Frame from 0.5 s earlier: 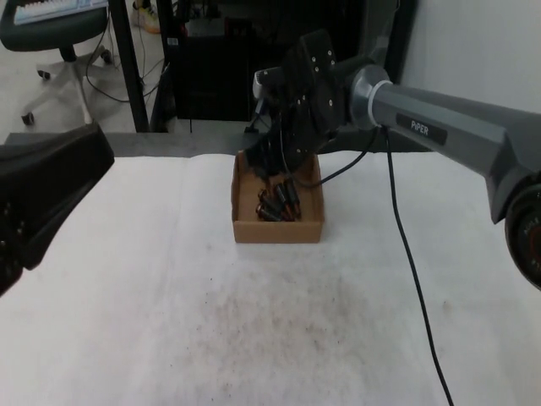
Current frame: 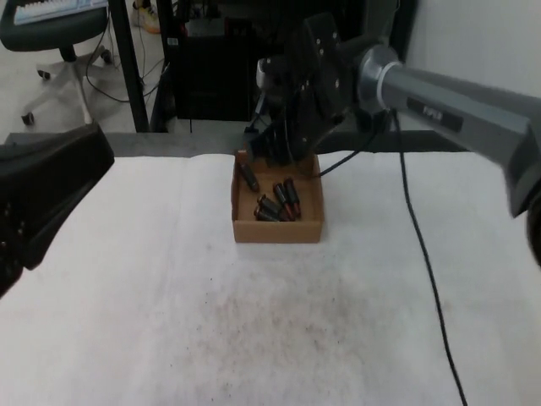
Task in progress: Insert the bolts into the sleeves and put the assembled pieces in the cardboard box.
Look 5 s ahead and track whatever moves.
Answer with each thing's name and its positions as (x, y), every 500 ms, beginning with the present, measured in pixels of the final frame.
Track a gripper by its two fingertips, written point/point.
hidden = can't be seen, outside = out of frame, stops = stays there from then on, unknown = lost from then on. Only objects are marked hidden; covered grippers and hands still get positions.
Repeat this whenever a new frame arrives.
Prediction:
left gripper: (96, 127)/(112, 156) (57, 186)/(68, 202) (18, 245)/(23, 249) (25, 318)/(29, 321) (29, 339)/(33, 341) (32, 346)/(36, 348) (13, 340)/(41, 347) (6, 369)/(51, 372) (10, 395)/(56, 392) (10, 397)/(57, 394) (9, 392)/(54, 391)
right gripper: (270, 163)/(250, 152) outside outside (538, 376)/(539, 372) outside outside (538, 363)/(539, 363) (533, 382)/(539, 383) (529, 396)/(539, 397) stops

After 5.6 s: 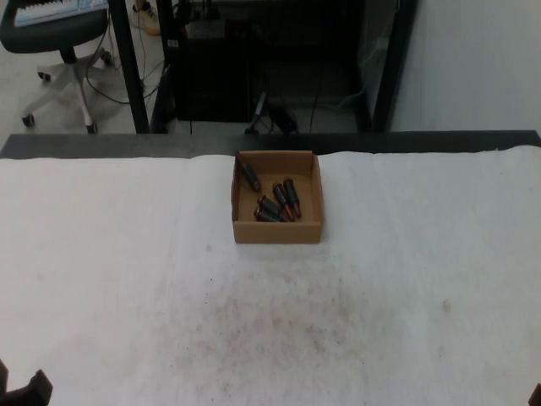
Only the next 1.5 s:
left gripper: (0, 360)/(41, 370) (0, 361)/(44, 377) (13, 370)/(43, 380) (30, 381)/(39, 381)

